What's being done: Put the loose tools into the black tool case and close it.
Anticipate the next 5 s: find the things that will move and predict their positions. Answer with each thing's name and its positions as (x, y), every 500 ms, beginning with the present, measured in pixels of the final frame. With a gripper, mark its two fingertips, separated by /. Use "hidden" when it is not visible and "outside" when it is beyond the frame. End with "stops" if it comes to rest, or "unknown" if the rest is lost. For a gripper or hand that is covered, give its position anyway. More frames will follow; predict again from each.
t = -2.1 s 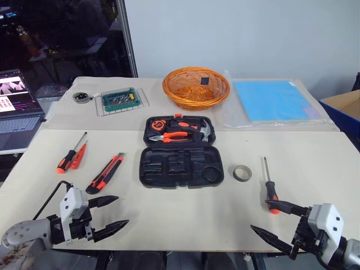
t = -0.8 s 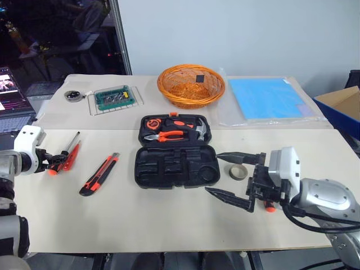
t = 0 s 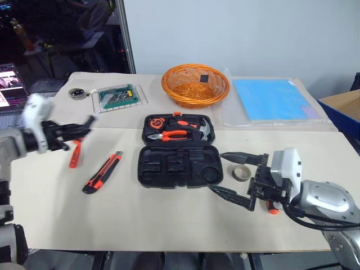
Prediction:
black tool case: (180, 152) (178, 152) (176, 152) (176, 152) (174, 151) (180, 152) (179, 152) (178, 151) (177, 151) (172, 151) (171, 151)
black and orange flathead screwdriver: (82, 129) (165, 149) (167, 151) (166, 151) (164, 151) (169, 152) (168, 152) (168, 151) (167, 151) (162, 151) (162, 151)
black and orange Phillips screwdriver: (269, 190) (268, 189) (266, 188) (266, 188) (265, 187) (271, 190) (270, 189) (269, 189) (266, 183) (254, 154) (213, 148)
orange voltage tester pen: (76, 154) hidden (73, 155) (74, 155) hidden (79, 155) (78, 156) (77, 156) (75, 156) (70, 159) (68, 160)
roll of tape: (241, 173) (239, 172) (238, 171) (238, 171) (237, 171) (242, 173) (241, 173) (241, 172) (239, 172) (234, 170) (233, 170)
left gripper: (85, 127)/(91, 130) (155, 149)/(158, 155) (159, 149)/(160, 156) (159, 146)/(160, 152) (157, 138)/(161, 143) (164, 151)/(165, 154) (172, 155)/(173, 164) (184, 161)/(184, 177) (189, 165)/(190, 187) (171, 161)/(176, 181) (141, 168)/(150, 186)
right gripper: (219, 155)/(207, 186) (255, 160)/(239, 187) (269, 163)/(251, 191) (266, 162)/(248, 190) (261, 161)/(243, 188) (257, 159)/(238, 186) (263, 168)/(244, 190) (271, 177)/(251, 195) (275, 181)/(256, 194) (266, 161)/(257, 169) (228, 149)/(223, 158)

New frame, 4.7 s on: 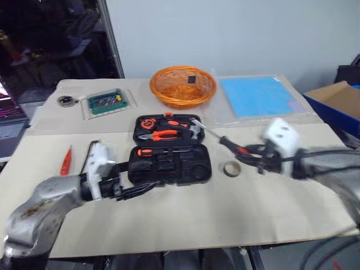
black and orange Phillips screwdriver: (228, 143) (203, 151) (188, 156) (188, 157) (186, 159) (186, 161) (188, 163) stops
orange voltage tester pen: (66, 161) (70, 158) (73, 156) (73, 155) (71, 156) (70, 157) (71, 156) hidden (80, 158) (132, 160) (166, 160)
left gripper: (152, 164)/(161, 182) (133, 170)/(143, 189) (122, 174)/(133, 192) (123, 174)/(134, 192) (125, 173)/(135, 191) (125, 171)/(135, 189) (110, 163)/(124, 176) (83, 154)/(99, 158) (79, 158)/(89, 157) (132, 159)/(138, 161) (166, 158)/(169, 162)
right gripper: (242, 148)/(235, 156) (218, 150)/(215, 159) (203, 152)/(202, 161) (202, 152)/(201, 161) (197, 148)/(195, 155) (190, 150)/(187, 154) (190, 152)/(187, 158) (196, 140)/(190, 156) (209, 148)/(200, 179) (233, 163)/(224, 196) (250, 174)/(240, 208)

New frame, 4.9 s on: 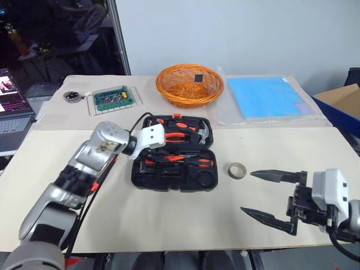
orange voltage tester pen: (167, 159) (162, 162) (160, 165) (160, 166) (160, 166) (161, 167) (161, 166) (163, 166) (161, 166) stops
orange and black utility knife: (98, 175) (100, 175) (101, 174) (100, 175) (101, 175) (103, 175) (103, 174) (116, 161) (142, 155) (165, 179) (166, 180)
left gripper: (167, 157)/(170, 161) (162, 160)/(165, 165) (160, 162)/(163, 168) (160, 158)/(162, 164) (158, 156)/(160, 160) (151, 157)/(153, 160) (122, 156)/(131, 162) (108, 160)/(122, 169) (136, 156)/(142, 164) (156, 179)/(160, 187) (161, 163)/(165, 172)
right gripper: (250, 174)/(240, 208) (249, 175)/(238, 209) (249, 175)/(237, 209) (247, 173)/(235, 207) (245, 172)/(233, 205) (242, 170)/(230, 202) (235, 167)/(225, 200) (231, 167)/(222, 200) (235, 171)/(225, 203) (240, 174)/(228, 206) (240, 173)/(228, 207)

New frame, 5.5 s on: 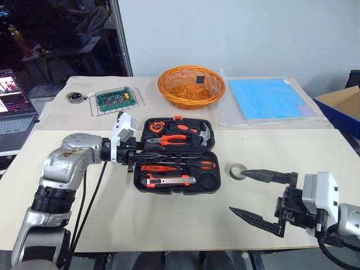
roll of tape: (238, 172) (237, 171) (239, 172) (240, 174) (241, 174) (230, 173) (216, 171) (208, 174) (210, 184) (207, 184) (203, 183)
left gripper: (165, 148)/(170, 157) (166, 170)/(168, 174) (171, 169)/(173, 172) (169, 174)/(172, 177) (169, 170)/(170, 182) (166, 172)/(167, 187) (162, 178)/(165, 194) (159, 180)/(163, 197) (157, 172)/(164, 188) (155, 143)/(160, 150) (151, 130)/(155, 134)
right gripper: (240, 172)/(229, 207) (238, 172)/(226, 206) (235, 169)/(223, 202) (236, 171)/(223, 203) (245, 170)/(233, 189) (235, 170)/(224, 183) (220, 170)/(210, 181) (212, 174)/(205, 183) (209, 181)/(207, 193) (225, 144)/(212, 151) (219, 131)/(209, 134)

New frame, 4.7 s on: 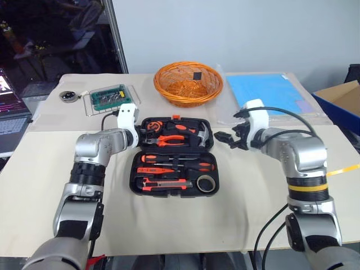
black tool case: (175, 159) (172, 156) (174, 156) (177, 154) (183, 150) (183, 159) (183, 168) (184, 166) (182, 164) (180, 160) (177, 147)
black and orange Phillips screwdriver: (189, 166) (185, 164) (188, 164) (191, 164) (196, 164) hidden hidden hidden hidden hidden hidden
orange voltage tester pen: (157, 170) (154, 167) (156, 168) (159, 168) (163, 167) hidden hidden hidden hidden hidden hidden
orange and black utility knife: (164, 184) (160, 180) (163, 182) (166, 181) (170, 181) (168, 182) hidden hidden hidden hidden hidden
left gripper: (154, 132)/(159, 135) (149, 129)/(153, 133) (146, 125)/(149, 129) (147, 125)/(150, 130) (147, 121)/(150, 125) (134, 143)/(138, 150) (129, 171)/(131, 183) (149, 174)/(150, 190) (161, 173)/(161, 190) (162, 178)/(160, 195) (163, 170)/(164, 184)
right gripper: (232, 129)/(214, 134) (210, 133)/(205, 134) (213, 130)/(209, 132) (215, 129)/(210, 131) (225, 129)/(221, 131) (235, 156)/(230, 162) (227, 193)/(222, 198) (225, 174)/(221, 176) (231, 171)/(227, 173) (211, 184)/(208, 186) (213, 152)/(206, 156)

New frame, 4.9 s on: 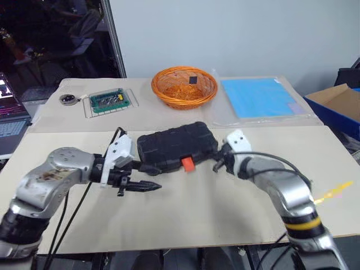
black tool case: (177, 148) (175, 145) (173, 145) (172, 144) (171, 141) (169, 141) (164, 137) stops
left gripper: (161, 172)/(162, 187) (168, 162)/(170, 174) (168, 166)/(171, 178) (167, 167)/(170, 179) (165, 167)/(168, 178) (161, 148)/(167, 158) (161, 156)/(166, 166) (159, 152)/(164, 162) (157, 149)/(162, 158) stops
right gripper: (214, 153)/(208, 156) (209, 150)/(197, 158) (194, 156)/(181, 166) (186, 156)/(179, 165) (190, 159)/(178, 167) (188, 154)/(183, 157) (183, 149)/(179, 152) (181, 147)/(177, 149) (179, 144)/(175, 146) (179, 146)/(174, 149) (179, 143)/(174, 146)

